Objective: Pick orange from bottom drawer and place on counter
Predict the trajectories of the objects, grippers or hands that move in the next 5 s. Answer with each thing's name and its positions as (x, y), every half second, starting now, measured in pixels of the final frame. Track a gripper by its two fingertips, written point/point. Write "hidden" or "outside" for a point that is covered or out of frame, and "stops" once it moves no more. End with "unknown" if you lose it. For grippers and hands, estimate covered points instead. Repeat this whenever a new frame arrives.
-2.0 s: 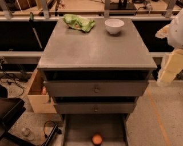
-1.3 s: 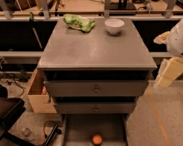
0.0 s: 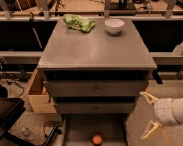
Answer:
robot gripper with cream fingers: (140, 93)/(142, 138) (137, 95)/(138, 139) (127, 99)/(126, 142) (113, 105)/(112, 144) (106, 108)/(105, 145) (104, 110)/(103, 145) (106, 113)/(104, 145) (106, 115)/(106, 145) (103, 119)/(105, 145) (104, 120)/(105, 145) (107, 117)/(108, 145)

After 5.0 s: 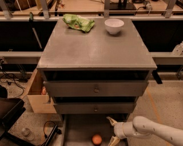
robot gripper with cream fingers: (107, 117)/(108, 145) (109, 114)/(110, 145) (111, 110)/(111, 143) (107, 114)/(107, 145) (103, 117)/(103, 145) (99, 122)/(101, 145) (98, 125)/(101, 145) (95, 128)/(96, 145) (94, 130)/(95, 145) (94, 131)/(95, 145) (94, 132)/(96, 145)

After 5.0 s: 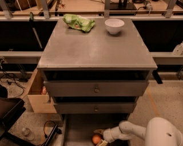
orange: (97, 139) (97, 139) (97, 139) (97, 139) (97, 139) (96, 140) (96, 140) (95, 142) (94, 142) (96, 137) (102, 124)
robot gripper with cream fingers: (94, 132)/(96, 145) (94, 131)/(95, 145) (93, 131)/(95, 145) (93, 131)/(94, 145) (93, 133)/(94, 145) (92, 135)/(93, 145) (92, 136)/(93, 145) (91, 137)/(93, 145) (90, 137)/(92, 145) (92, 132)/(94, 142) (98, 119)/(99, 129)

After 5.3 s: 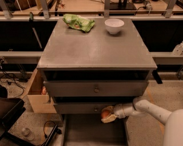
orange: (106, 115) (108, 115) (117, 112) (127, 107) (134, 98) (135, 96) (139, 84) (142, 66) (132, 46) (118, 42) (106, 45)
robot gripper with cream fingers: (102, 111)/(102, 121) (104, 110)/(104, 120) (113, 107)/(111, 117) (123, 101)/(120, 110) (131, 92)/(126, 100) (132, 89)/(126, 97) (136, 77)/(129, 85) (138, 59)/(130, 67) (129, 40)/(121, 46) (114, 36)/(108, 43) (103, 39)/(98, 45)

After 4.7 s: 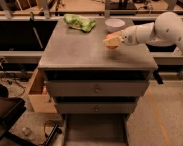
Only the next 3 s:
orange: (113, 41) (105, 45) (103, 44) (103, 44) (102, 44) (100, 44) (98, 44)
robot gripper with cream fingers: (110, 35)/(103, 42) (103, 39)/(97, 45) (101, 39)/(96, 45) (101, 38)/(95, 45) (100, 38)/(95, 45) (103, 37)/(93, 48) (106, 36)/(92, 52)

